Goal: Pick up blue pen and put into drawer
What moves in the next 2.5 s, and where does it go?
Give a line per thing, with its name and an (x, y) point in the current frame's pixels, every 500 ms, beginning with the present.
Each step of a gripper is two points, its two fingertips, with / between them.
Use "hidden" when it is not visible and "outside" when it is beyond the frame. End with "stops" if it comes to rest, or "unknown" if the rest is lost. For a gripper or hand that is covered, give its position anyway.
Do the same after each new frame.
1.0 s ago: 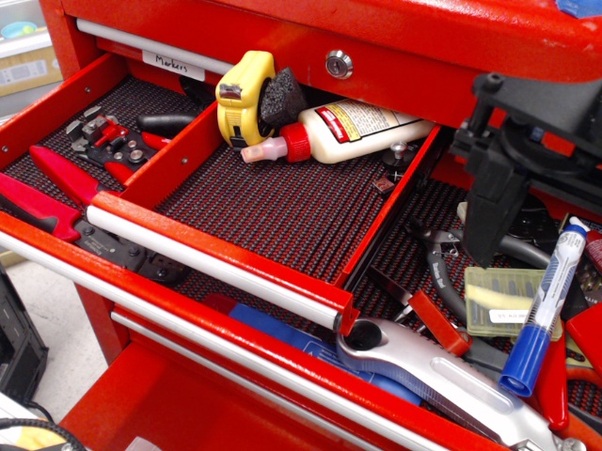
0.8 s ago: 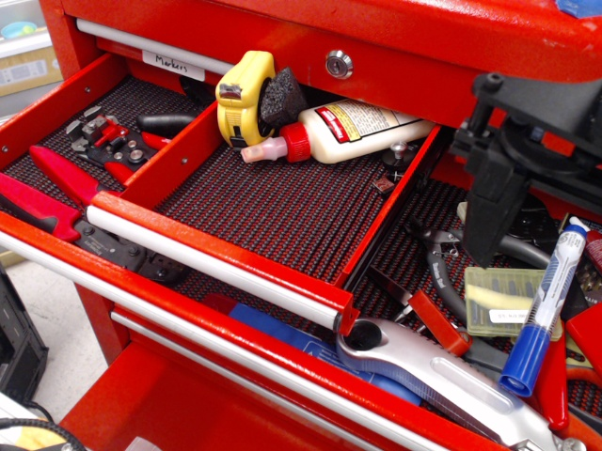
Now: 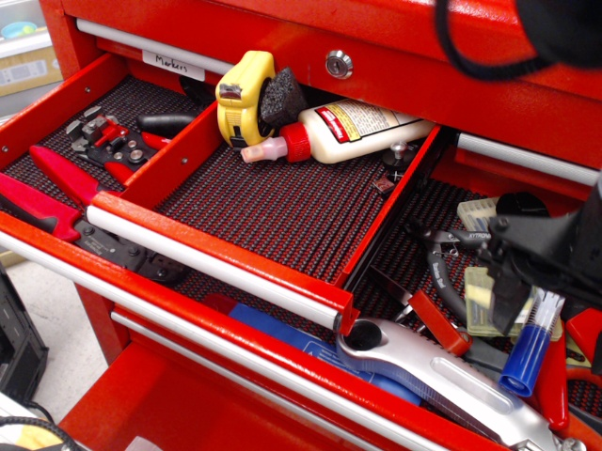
blue and white marker pen: (546, 307) (546, 307) (546, 305) (522, 257) (453, 227) (315, 224)
black robot gripper: (502, 333)/(599, 374) (490, 348)/(579, 387) (492, 363)/(555, 389) (468, 311)/(524, 333) (397, 243)/(455, 268) (254, 151)/(329, 188)

